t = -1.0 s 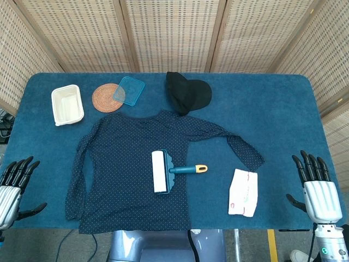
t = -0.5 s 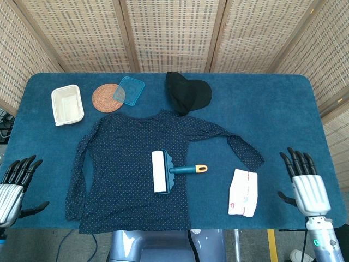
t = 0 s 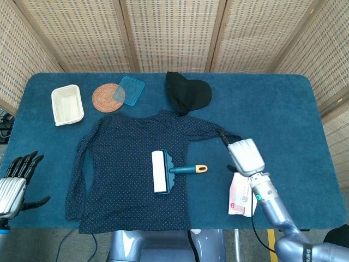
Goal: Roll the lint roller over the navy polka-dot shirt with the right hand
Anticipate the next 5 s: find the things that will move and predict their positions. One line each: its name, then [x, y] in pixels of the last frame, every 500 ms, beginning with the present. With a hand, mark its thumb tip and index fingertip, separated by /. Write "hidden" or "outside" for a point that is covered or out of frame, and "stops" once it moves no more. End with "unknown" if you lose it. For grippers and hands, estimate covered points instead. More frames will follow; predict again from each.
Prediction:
teal lint roller: [172, 171] [172, 171] [172, 171] [172, 171] [170, 168] [163, 162] [154, 164] [165, 158] [186, 149] [175, 154] [152, 165]
left robot hand: [50, 197]/[44, 156] [49, 196]/[43, 154] [48, 194]/[41, 152] [48, 193]/[41, 151] [48, 192]/[41, 151] [48, 191]/[40, 150] [48, 190]/[41, 149] [49, 189]/[42, 148] stops
right robot hand: [227, 166]/[217, 129] [202, 176]/[193, 149] [187, 175]/[183, 160] [180, 174]/[177, 163] [177, 172]/[173, 161] [169, 165]/[163, 155] [158, 165]/[151, 156] [167, 160]/[161, 150] [187, 151]/[182, 141] [176, 157]/[170, 147] [154, 168]/[147, 158]

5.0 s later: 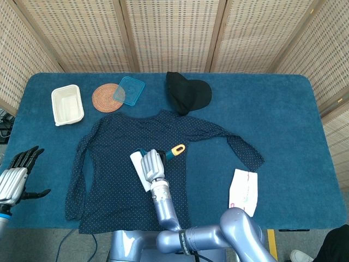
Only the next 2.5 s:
teal lint roller: [152, 165] [171, 155] [188, 148] stops
left robot hand: [50, 189]/[44, 149] [51, 191]/[45, 150] [52, 191]/[47, 150] [52, 192]/[46, 151] [51, 196]/[46, 154] [52, 199]/[46, 157]
right robot hand: [154, 168]/[147, 158] [172, 158]/[166, 148] [188, 151]/[183, 141] [195, 149]/[191, 131] [217, 155]/[215, 122] [239, 167]/[238, 129]

